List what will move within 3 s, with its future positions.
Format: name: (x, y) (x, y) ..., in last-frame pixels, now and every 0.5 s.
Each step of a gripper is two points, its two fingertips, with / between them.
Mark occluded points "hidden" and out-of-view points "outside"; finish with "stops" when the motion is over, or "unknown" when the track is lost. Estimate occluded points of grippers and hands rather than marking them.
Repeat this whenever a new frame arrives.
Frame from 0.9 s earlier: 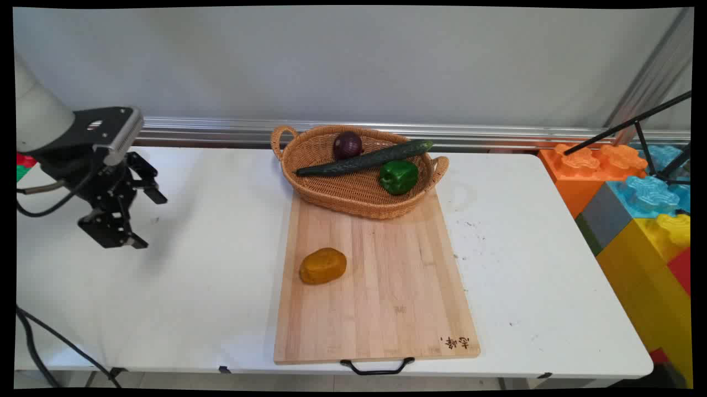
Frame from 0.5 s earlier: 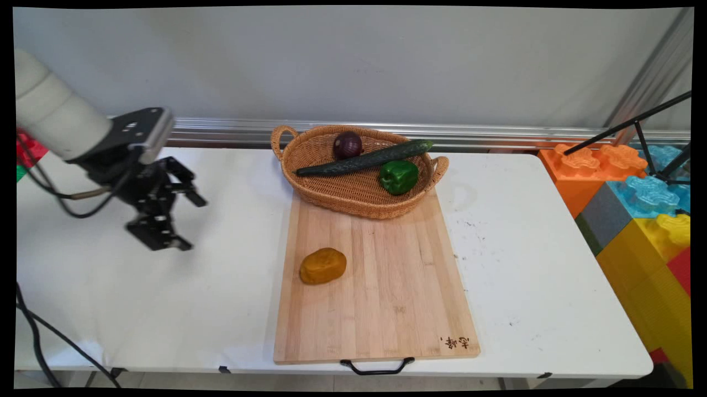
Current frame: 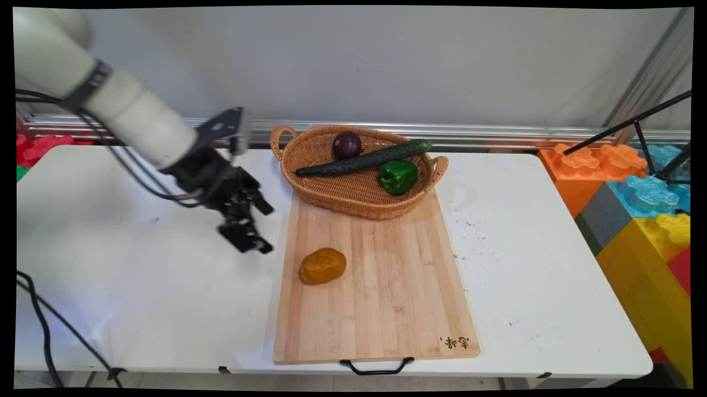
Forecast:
yellow-brown potato: (323, 266) (323, 266) (323, 266) (325, 260) (337, 237) (340, 181) (329, 147)
black robot gripper: (270, 249)/(271, 211) (313, 259)/(305, 226) (330, 267)/(318, 239) (332, 266)/(321, 245) (343, 241)/(332, 224) (345, 186)/(334, 172) (335, 153)/(325, 140)

